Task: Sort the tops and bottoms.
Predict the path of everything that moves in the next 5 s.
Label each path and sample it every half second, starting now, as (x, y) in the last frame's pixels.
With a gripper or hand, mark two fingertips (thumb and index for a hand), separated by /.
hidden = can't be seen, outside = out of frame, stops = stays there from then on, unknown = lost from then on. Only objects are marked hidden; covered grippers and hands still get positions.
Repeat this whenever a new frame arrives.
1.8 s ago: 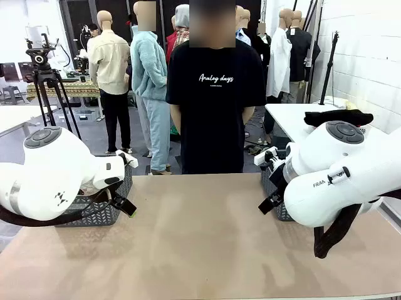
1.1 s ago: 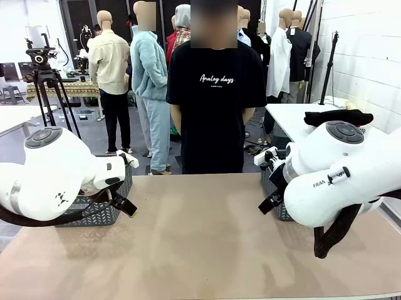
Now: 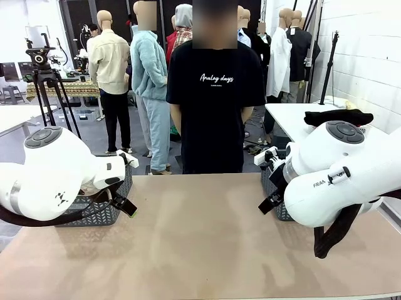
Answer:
clear plastic tray: (338, 128) (338, 128) (338, 128) (338, 128) (338, 128) (340, 128) (334, 127) (307, 118) (261, 127) (211, 143) (190, 150)
thick folded black garment: hidden hidden hidden hidden hidden hidden hidden (301, 117) (261, 129) (210, 144) (190, 155)
red and yellow dotted garment: hidden hidden hidden hidden hidden hidden hidden (306, 111) (265, 122) (214, 137) (195, 158)
flat folded black garment: (338, 118) (338, 118) (338, 118) (338, 118) (338, 118) (340, 118) (333, 118) (305, 107) (260, 112) (212, 125) (193, 151)
hand on the left: outside outside outside (180, 168)/(177, 171) (183, 172)/(179, 176) (184, 172)/(180, 177) (187, 173)/(183, 178) (224, 150)/(224, 157) (209, 133)/(212, 147) (181, 120)/(184, 137) (180, 113)/(176, 124)
hand on the right: outside outside outside (258, 156)/(262, 163) (303, 124)/(304, 136) (313, 118)/(314, 131) (305, 118)/(309, 132) (281, 105)/(285, 117) (268, 105)/(271, 119) (248, 106)/(249, 124) (224, 120)/(220, 142)
robot's left gripper: (133, 215)/(113, 203) (133, 215)/(113, 203) (133, 215)/(113, 203) (133, 215)/(113, 203) (133, 215)/(113, 203) (133, 215)/(113, 203) (133, 215)/(113, 203) (133, 215)/(113, 203) (133, 215)/(113, 203) (133, 215)/(114, 203) (128, 163)/(105, 151)
robot's right gripper: (282, 198)/(262, 212) (282, 198)/(262, 212) (282, 198)/(262, 212) (282, 198)/(262, 212) (282, 198)/(262, 212) (282, 198)/(262, 212) (282, 198)/(262, 212) (282, 198)/(262, 212) (282, 198)/(262, 212) (282, 198)/(262, 212) (289, 156)/(265, 174)

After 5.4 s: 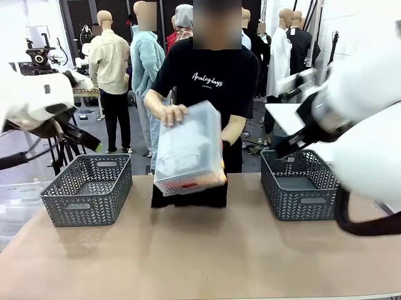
clear plastic tray: (190, 148) (180, 155) (171, 162) (174, 153) (226, 79) (311, 112) (323, 115) stops
light grey garment: (184, 152) (188, 164) (193, 175) (197, 184) stops
thick folded black garment: (190, 159) (194, 171) (198, 183) (202, 192) stops
red and yellow dotted garment: (195, 174) (198, 188) (200, 201) (202, 212) stops
flat folded black garment: (190, 175) (189, 192) (189, 208) (188, 221) stops
hand on the left: (187, 111)/(180, 121) (180, 112)/(173, 119) (173, 112)/(166, 117) (173, 103)/(167, 108) (199, 58)/(200, 71) (234, 95)/(243, 105) (204, 148)/(204, 157) (189, 165)/(185, 171) (187, 166)/(184, 172) outside outside
hand on the right: (221, 148)/(217, 166) (224, 158)/(223, 175) (227, 168)/(229, 183) (233, 165)/(236, 178) (253, 111)/(242, 118) (289, 106)/(297, 108) (302, 113)/(299, 125) (284, 131)/(282, 140) (255, 156)/(259, 159) outside outside
robot's left gripper: (100, 149)/(74, 137) (98, 150)/(72, 137) (83, 137)/(57, 126) stops
robot's right gripper: (308, 143)/(277, 157) (337, 133)/(303, 143) (340, 124)/(312, 123) stops

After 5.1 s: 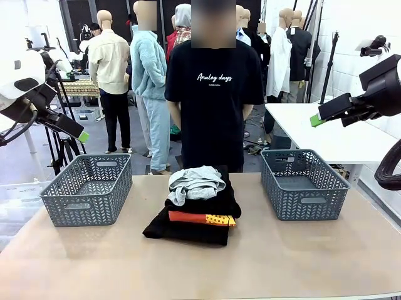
robot's left gripper: (84, 139)/(59, 128) (127, 160)/(103, 151) (152, 144)/(130, 136) (155, 144)/(133, 137) (197, 155)/(175, 151) (202, 171)/(179, 167) (206, 171)/(182, 170) (205, 176)/(182, 175) (201, 180)/(184, 179) (194, 181)/(188, 181) (192, 180)/(190, 180)

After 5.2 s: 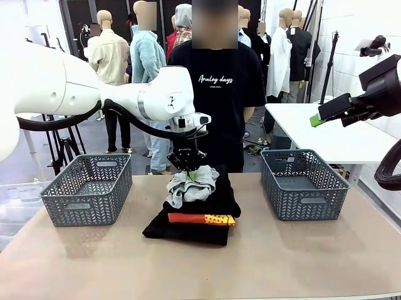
light grey garment: (192, 186) (178, 162) (177, 141) (179, 134) stops
hand on the left: outside outside outside outside (182, 169)/(177, 174) (182, 169)/(177, 174) (180, 170)/(175, 174) (174, 169)/(169, 174) (150, 162)/(144, 167) (111, 135)/(104, 144) (103, 135)/(96, 148)
hand on the right: outside outside outside (245, 156)/(245, 162) (247, 167)/(249, 172) (248, 169)/(250, 174) (250, 170)/(252, 175) (253, 170)/(254, 176) (253, 170)/(255, 176) (254, 169)/(257, 175) (256, 169)/(259, 175)
robot's left gripper: (192, 180)/(190, 180) (177, 136)/(174, 135) (171, 116)/(169, 116) (173, 108)/(171, 108) stops

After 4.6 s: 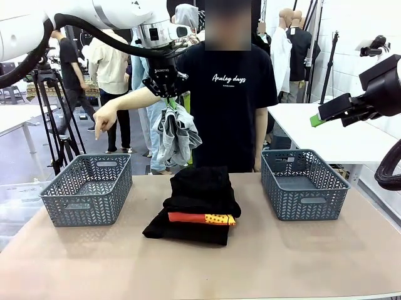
light grey garment: (178, 135) (178, 135) (178, 135) (160, 131) (130, 127) (119, 131) (106, 143) (98, 165) (100, 168) (96, 175) (92, 181)
hand on the left: (103, 129)/(96, 140) (103, 135)/(96, 148) (104, 134)/(97, 148) (104, 132)/(98, 146) (104, 131)/(99, 145) (106, 130)/(100, 144) (114, 127)/(108, 139) (149, 136)/(144, 141) (184, 167)/(180, 171) (190, 169)/(186, 174) (190, 169)/(186, 174)
robot's left gripper: (173, 108)/(171, 108) (173, 108)/(171, 108) (173, 108)/(171, 108) (164, 105)/(161, 105) (116, 97)/(113, 97) (116, 99)/(114, 99) (98, 114)/(95, 114) (94, 139)/(92, 139) (97, 143)/(95, 143) (80, 156)/(78, 156) (85, 164)/(82, 164)

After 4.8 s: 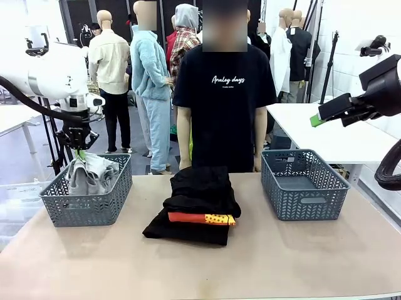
light grey garment: (92, 179) (93, 184) (87, 188) stops
hand on the left: (190, 169)/(186, 174) (190, 169)/(186, 174) (190, 169)/(185, 174) (189, 169)/(185, 174) (188, 170)/(184, 175) (185, 170)/(180, 175) (181, 171)/(177, 176) (177, 171)/(173, 176) (174, 173)/(169, 178) (171, 174)/(167, 179) (170, 174)/(166, 179)
hand on the right: (254, 169)/(256, 175) (254, 169)/(256, 175) (253, 169)/(256, 175) (253, 169)/(256, 175) (252, 169)/(254, 175) (249, 170)/(252, 175) (246, 170)/(249, 175) (242, 171)/(246, 176) (239, 171)/(242, 176) (237, 171)/(240, 177) (236, 172)/(239, 177)
robot's left gripper: (80, 158)/(78, 157) (89, 165)/(81, 164) (98, 154)/(78, 152) (99, 154)/(78, 153) (99, 154)/(78, 153) (99, 154)/(78, 153) (112, 137)/(93, 135) (93, 109)/(74, 105) (104, 113)/(85, 109) (102, 141)/(82, 139) (87, 116)/(67, 114)

